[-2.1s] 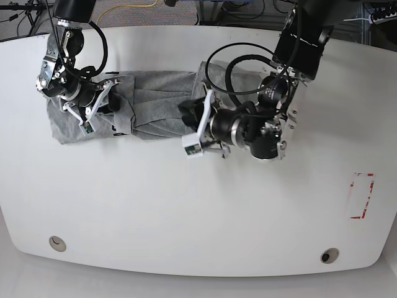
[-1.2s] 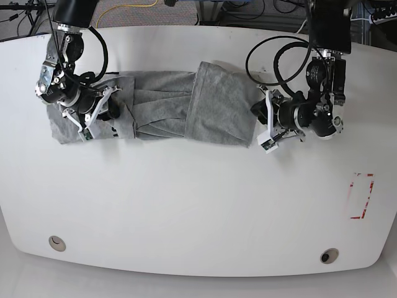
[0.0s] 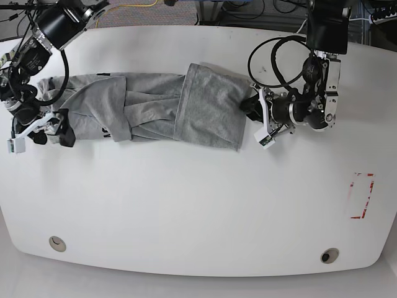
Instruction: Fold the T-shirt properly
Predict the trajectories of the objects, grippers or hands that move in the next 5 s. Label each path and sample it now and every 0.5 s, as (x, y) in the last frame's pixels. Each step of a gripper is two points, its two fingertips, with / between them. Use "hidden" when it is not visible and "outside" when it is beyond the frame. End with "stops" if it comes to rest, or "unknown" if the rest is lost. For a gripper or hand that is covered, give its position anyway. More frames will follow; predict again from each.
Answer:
grey T-shirt with black lettering: (150, 107) (150, 107) (150, 107) (150, 107) (150, 107) (150, 107) (149, 107) (147, 107) (145, 107) (151, 109) (157, 113)
robot's left gripper: (248, 113)/(243, 108) (250, 116)/(245, 111) (254, 118)/(249, 113) (254, 119)/(249, 114) (259, 119)/(254, 114) (260, 121)/(255, 116) (252, 140)/(247, 134) (241, 132)/(236, 126) (229, 123)/(224, 118) (226, 123)/(221, 118) (218, 125)/(213, 122)
robot's right gripper: (70, 146)/(45, 143) (43, 132)/(26, 122) (37, 118)/(23, 105) (54, 122)/(41, 109) (62, 123)/(52, 113) (63, 113)/(62, 112) (59, 119)/(58, 119) (59, 118)/(58, 117) (59, 120)/(58, 120) (69, 127)/(67, 128) (106, 130)/(104, 130)

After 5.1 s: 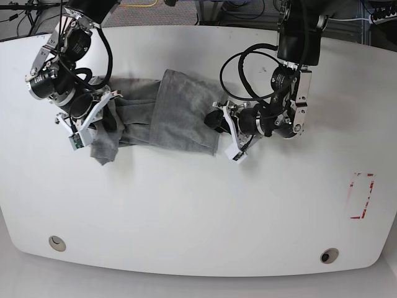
robot's left gripper: (215, 125)/(209, 122) (205, 125)/(200, 123) (202, 125)/(197, 123) (202, 125)/(197, 123) (202, 125)/(197, 123) (202, 125)/(197, 123) (213, 128)/(201, 124) (271, 169)/(259, 167) (323, 174)/(312, 171) (326, 164)/(314, 160) (293, 154)/(280, 144)
robot's right gripper: (113, 129)/(112, 130) (147, 128)/(145, 129) (162, 134)/(161, 134) (165, 132)/(163, 132) (177, 130)/(168, 134) (194, 129)/(168, 141) (160, 137)/(138, 150) (148, 134)/(134, 142) (168, 102)/(157, 109) (203, 79)/(194, 88) (196, 111)/(186, 121)

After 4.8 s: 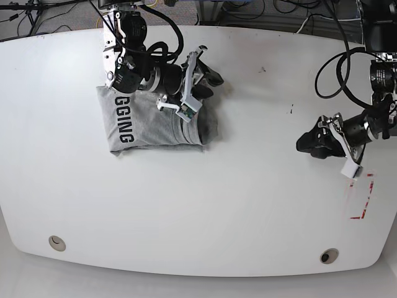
grey T-shirt with black lettering: (159, 112) (159, 112) (159, 112) (159, 112) (162, 115) (175, 120) (181, 123) (182, 124) (185, 123) (183, 121) (186, 121)
robot's left gripper: (313, 159)/(300, 153) (246, 133)/(234, 118) (193, 119)/(185, 107) (170, 102)/(163, 90) (195, 113)/(188, 103) (207, 146)/(200, 136) (211, 178)/(205, 165) (208, 145)/(200, 134) (198, 113)/(190, 104) (214, 127)/(206, 119) (222, 129)/(214, 120)
robot's right gripper: (218, 85)/(209, 95) (163, 137)/(152, 147) (126, 153)/(122, 155) (116, 147)/(113, 149) (114, 135)/(111, 136) (130, 107)/(127, 108) (132, 121)/(129, 123) (153, 140)/(150, 142) (151, 128)/(148, 130) (158, 110)/(154, 111) (160, 114)/(156, 116)

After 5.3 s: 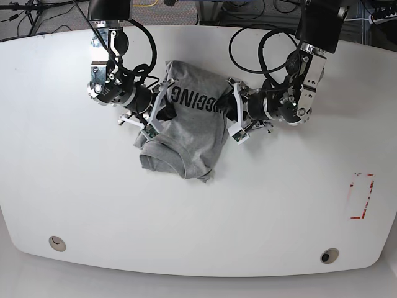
grey T-shirt with black lettering: (189, 121) (195, 118) (195, 118) (196, 118) (197, 119) (196, 120) (188, 122) (183, 124) stops
robot's left gripper: (225, 116)/(217, 107) (224, 131)/(216, 119) (262, 159)/(251, 152) (297, 162)/(286, 156) (299, 157)/(289, 150) (299, 156)/(289, 150) (298, 151)/(288, 145) (298, 151)/(287, 145) (265, 143)/(256, 134) (203, 141)/(194, 131) (196, 117)/(188, 108)
robot's right gripper: (176, 114)/(173, 117) (160, 126)/(156, 129) (160, 133)/(138, 147) (160, 145)/(140, 153) (162, 149)/(154, 152) (154, 154)/(151, 155) (145, 155)/(142, 156) (136, 151)/(134, 152) (138, 158)/(115, 165) (146, 151)/(123, 161) (155, 140)/(151, 142)

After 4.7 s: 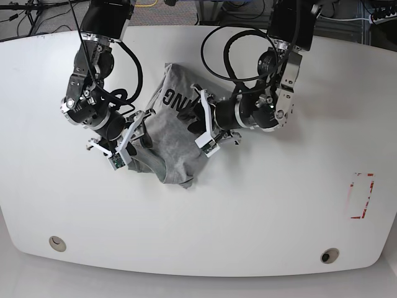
grey T-shirt with black lettering: (182, 124) (184, 121) (182, 120) (182, 120) (181, 121) (185, 126) (190, 132) (272, 137) (341, 125) (370, 113) (380, 109)
robot's left gripper: (189, 129)/(181, 120) (200, 108)/(192, 99) (199, 100)/(191, 91) (194, 129)/(184, 119) (150, 144)/(139, 133) (177, 133)/(164, 126) (197, 140)/(184, 135) (270, 144)/(258, 138) (340, 130)/(329, 124) (375, 115)/(365, 109) (385, 119)/(375, 113)
robot's right gripper: (148, 146)/(135, 152) (156, 137)/(151, 138) (149, 144)/(144, 145) (135, 163)/(129, 166) (101, 167)/(95, 169) (89, 163)/(83, 165) (92, 160)/(86, 162) (91, 160)/(86, 162) (93, 153)/(87, 155) (93, 146)/(88, 148) (95, 137)/(89, 139)

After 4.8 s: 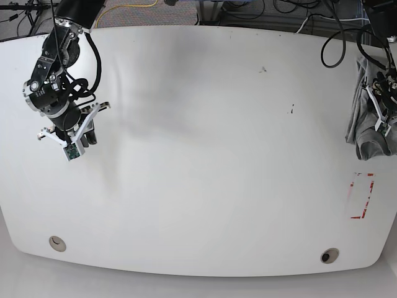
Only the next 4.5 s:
robot's left gripper: (381, 116)/(371, 110) (388, 136)/(377, 130) (341, 160)/(327, 154) (304, 115)/(290, 110) (292, 35)/(278, 31) outside outside outside outside (284, 1)/(274, 1)
robot's right gripper: (93, 143)/(88, 145) (98, 138)/(93, 140) (108, 129)/(103, 131) (107, 85)/(102, 87) (111, 37)/(106, 38) outside outside outside outside outside

